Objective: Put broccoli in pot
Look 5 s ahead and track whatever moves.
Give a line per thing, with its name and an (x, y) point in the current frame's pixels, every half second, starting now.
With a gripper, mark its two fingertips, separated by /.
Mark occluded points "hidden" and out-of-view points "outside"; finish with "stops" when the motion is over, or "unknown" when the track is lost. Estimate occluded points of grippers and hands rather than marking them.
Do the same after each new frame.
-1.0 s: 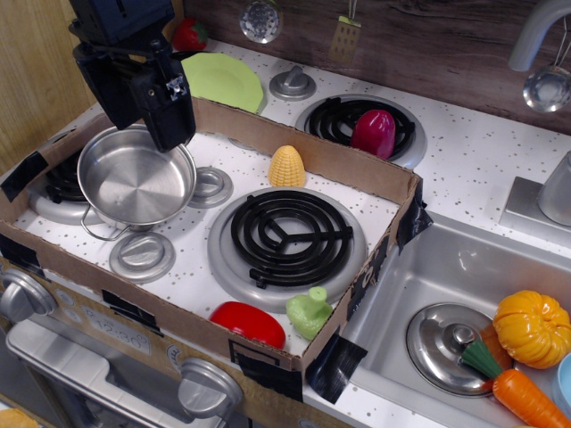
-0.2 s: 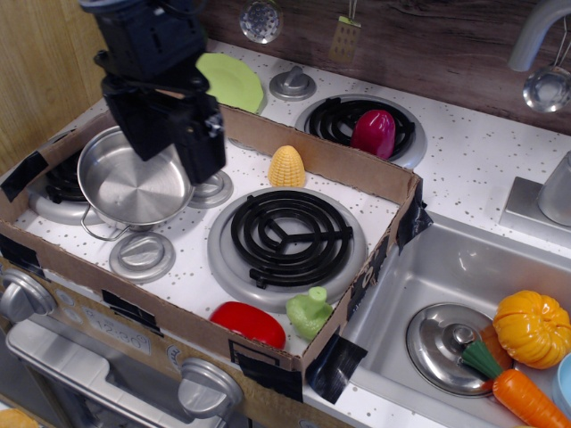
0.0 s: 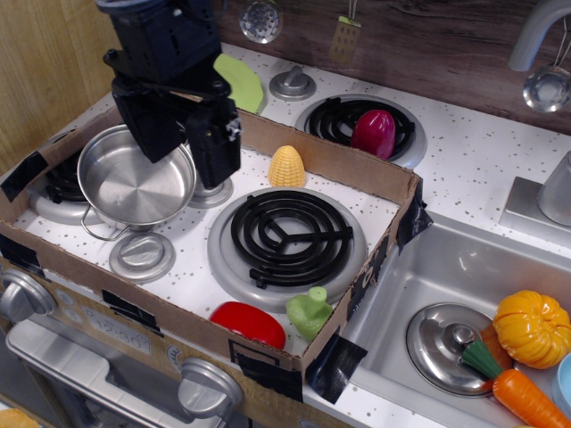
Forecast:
green toy broccoli: (310, 313) (310, 313) (310, 313) (310, 313) (310, 313) (310, 314) (306, 315) (293, 303) (279, 292) (241, 227) (178, 144)
red rounded toy food: (248, 326) (248, 326) (248, 326) (248, 326) (248, 326) (248, 326) (248, 326) (236, 321) (224, 317) stops
black robot gripper: (154, 160)/(214, 185) (177, 171)/(242, 203) (205, 198)/(276, 232) (224, 235)/(294, 271) (244, 273)/(311, 309) (251, 288)/(315, 322) (262, 297)/(311, 325) (262, 289)/(295, 307) (262, 282)/(278, 290) (224, 215)/(238, 223) (162, 133)/(176, 140)

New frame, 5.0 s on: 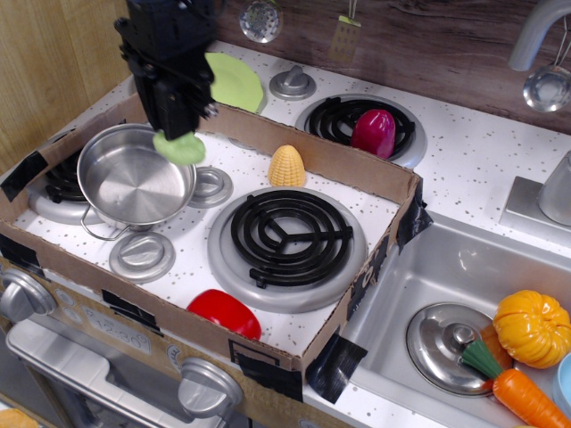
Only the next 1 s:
green toy broccoli: (178, 144) (172, 171) (166, 197)
black robot gripper: (162, 133)/(176, 140) (136, 131)/(156, 144) (110, 128)/(137, 149)

